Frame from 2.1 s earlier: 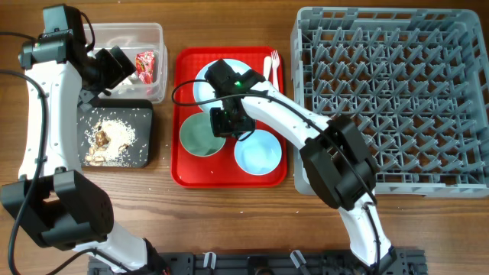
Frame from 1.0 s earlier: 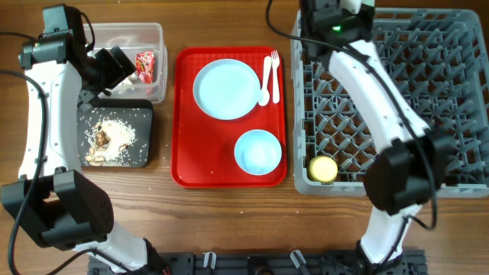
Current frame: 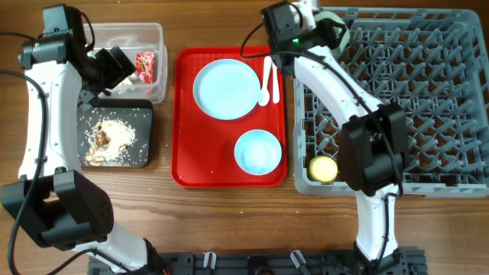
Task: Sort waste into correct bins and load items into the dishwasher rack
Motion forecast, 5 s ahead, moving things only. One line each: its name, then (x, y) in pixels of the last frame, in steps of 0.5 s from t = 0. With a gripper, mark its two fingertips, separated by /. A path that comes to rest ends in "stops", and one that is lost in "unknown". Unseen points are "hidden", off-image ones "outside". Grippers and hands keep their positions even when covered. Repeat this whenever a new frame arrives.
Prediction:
green bowl: (330, 33) (321, 44) hidden (318, 49) stops
light blue bowl: (258, 152) (258, 152) (258, 152) (258, 152) (257, 152) (254, 157) (294, 82) (351, 62) (355, 67) (350, 74) (343, 81)
robot's right gripper: (334, 33)/(343, 28) (304, 43)/(331, 28) (270, 53)/(311, 38) (262, 139)/(288, 131) (264, 144)/(284, 135) (272, 148)/(272, 148) (307, 78)/(308, 78) (383, 83)/(383, 83) (374, 83)/(374, 84) (366, 82)/(367, 82) (352, 92)/(353, 92)

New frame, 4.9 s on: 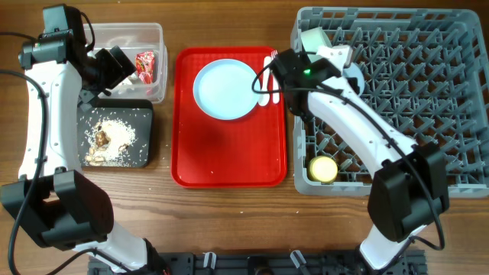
light blue bowl: (347, 79) (336, 87) (328, 90) hidden hidden hidden hidden (315, 96) hidden hidden hidden
robot's right gripper: (356, 91)/(357, 91) (343, 94)/(346, 94) (318, 106)/(335, 104) (288, 100)/(322, 92) (280, 106)/(313, 99) (285, 103)/(319, 98) (281, 91)/(313, 83) (290, 88)/(316, 78) (316, 86)/(342, 77) (329, 78)/(337, 76) (328, 76)/(328, 76)

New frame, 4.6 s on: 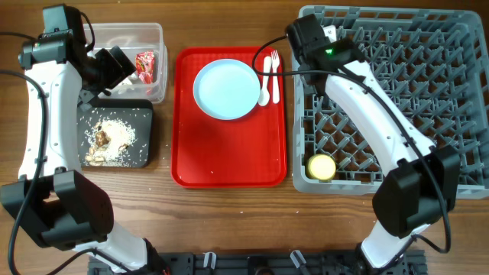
light blue bowl: hidden hidden (236, 162) (226, 150) (229, 153) (232, 152) (279, 103) (333, 67) (345, 69) (343, 79) (332, 92)
robot's right gripper: (330, 77)/(335, 76) (327, 74)/(327, 74) (273, 94)/(287, 90) (250, 143)/(269, 131) (244, 157)/(255, 152) (252, 152)/(252, 152) (292, 81)/(292, 81) (362, 64)/(362, 64) (353, 66)/(353, 66) (349, 73)/(349, 73) (323, 88)/(329, 80)

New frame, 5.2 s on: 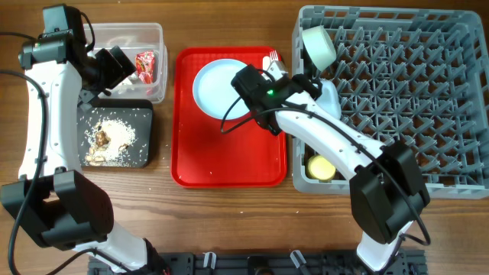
light blue bowl: (323, 101) (318, 110) stops
light blue plate: (226, 89) (226, 89) (226, 89) (226, 89) (222, 94) (213, 100) (278, 42) (389, 32) (377, 52) (366, 73) (366, 75)
robot's right gripper: (309, 97)/(319, 84) (274, 85)/(304, 60) (232, 93)/(246, 93) (232, 104)/(251, 112) (234, 117)/(242, 121) (240, 121)/(240, 121) (351, 38)/(351, 38) (428, 45)/(428, 45) (386, 55)/(390, 55) (338, 58)/(380, 53) (320, 20)/(362, 17)

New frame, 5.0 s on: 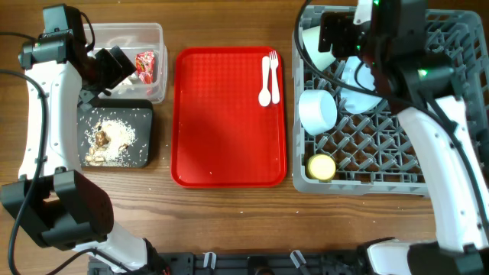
white plastic spoon: (265, 82) (265, 82) (265, 82) (265, 82) (265, 82) (265, 82) (259, 82) (256, 82) (305, 85) (356, 106) hidden
robot's right gripper: (320, 20)/(362, 17) (247, 57)/(270, 60) (250, 74)/(270, 77) (246, 58)/(267, 59) (252, 80)/(269, 79) (251, 79)/(266, 79) (255, 86)/(259, 86) (251, 88)/(252, 88) (296, 63)/(299, 63) (368, 99)/(371, 99) (353, 105)/(357, 105)

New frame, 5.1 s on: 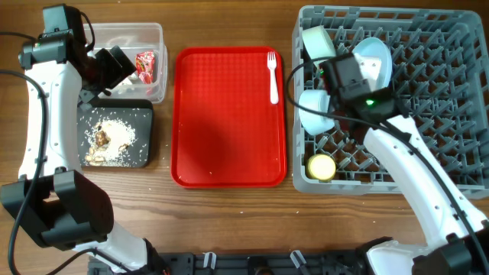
white plastic fork: (273, 77) (273, 77) (273, 77) (273, 77) (272, 77) (270, 79) (261, 82) (260, 83) (254, 59) (204, 43) (173, 33)
robot's right gripper: (357, 97)/(362, 98) (346, 87)/(360, 88) (305, 36)/(333, 35) (252, 61)/(274, 57) (255, 80)/(274, 77) (256, 83)/(275, 80) (258, 86)/(261, 86) (257, 86)/(260, 86) (302, 68)/(305, 68) (318, 82)/(327, 82) (239, 74)/(258, 69)

